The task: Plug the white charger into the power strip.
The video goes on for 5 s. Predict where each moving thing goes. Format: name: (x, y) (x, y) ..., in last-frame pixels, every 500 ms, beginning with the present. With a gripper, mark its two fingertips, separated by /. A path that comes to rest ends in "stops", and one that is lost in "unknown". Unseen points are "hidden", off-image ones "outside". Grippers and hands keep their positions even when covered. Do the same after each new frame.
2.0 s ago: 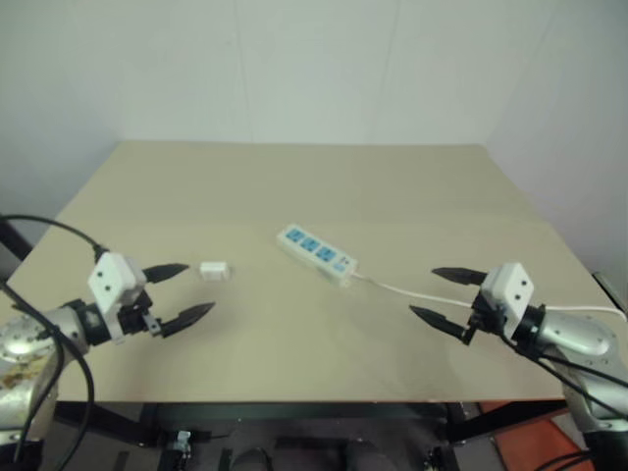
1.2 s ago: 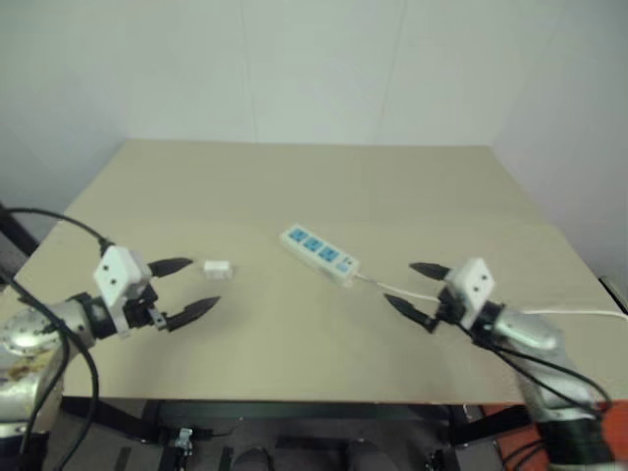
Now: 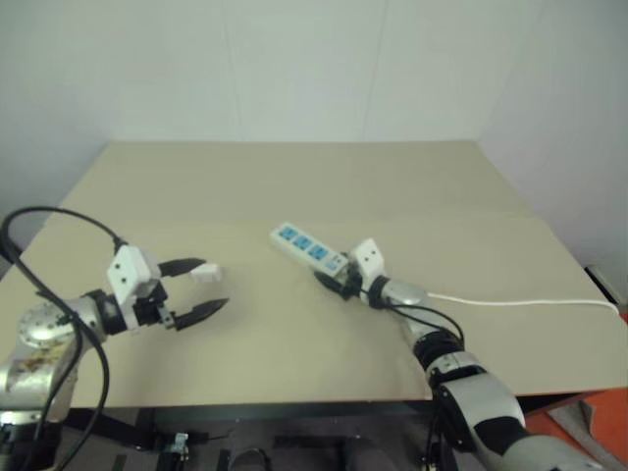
white power strip with blue sockets: (310, 250) (306, 278) (297, 315) (293, 313) (294, 312) (294, 311) (294, 313) (292, 320) stops
white charger: (207, 272) (207, 272) (207, 272) (207, 272) (207, 272) (208, 272) (211, 273) (262, 233) (276, 256) (292, 272) (298, 288)
left gripper: (230, 299)/(207, 261) (223, 299)/(202, 261) (219, 284)/(213, 246) (207, 278)/(216, 243) (211, 290)/(219, 258) (213, 288)/(217, 264) (216, 285)/(220, 266) (269, 244)/(270, 226) (287, 266)/(284, 243) (305, 283)/(301, 259) (309, 299)/(306, 278)
right gripper: (314, 272)/(337, 253) (325, 303)/(344, 270) (321, 339)/(331, 302) (317, 337)/(327, 300) (316, 336)/(328, 300) (316, 335)/(329, 300) (317, 338)/(330, 301) (319, 340)/(325, 301) stops

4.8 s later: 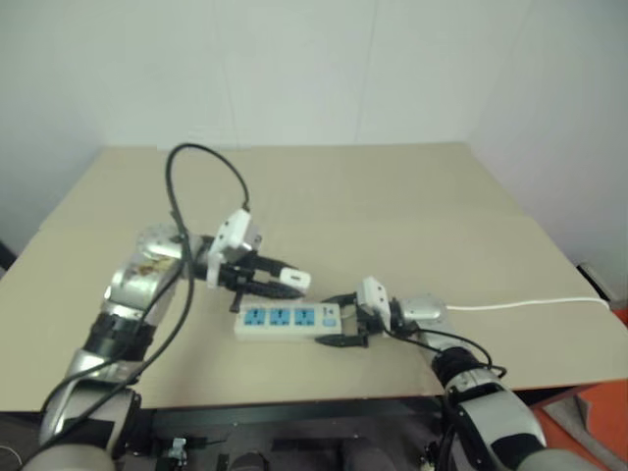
white charger: (293, 283) (305, 296) (309, 301) (311, 304) (311, 306) (308, 309) (305, 312) (300, 315) (297, 316) (303, 316) (308, 316)
left gripper: (304, 294)/(301, 272) (317, 307)/(313, 287) (320, 310)/(316, 291) (323, 312)/(319, 294) (322, 313)/(318, 296) (319, 317)/(315, 299) (316, 320)/(312, 303) (311, 325)/(308, 306) (309, 327)/(305, 307) (289, 319)/(290, 286) (256, 319)/(256, 281)
right gripper: (314, 339)/(320, 302) (314, 339)/(320, 302) (314, 339)/(320, 302) (314, 339)/(320, 302) (314, 339)/(320, 302) (313, 340)/(319, 303) (313, 341)/(318, 304) (311, 342)/(317, 304) (309, 343)/(315, 305) (313, 345)/(317, 304) (357, 334)/(362, 293)

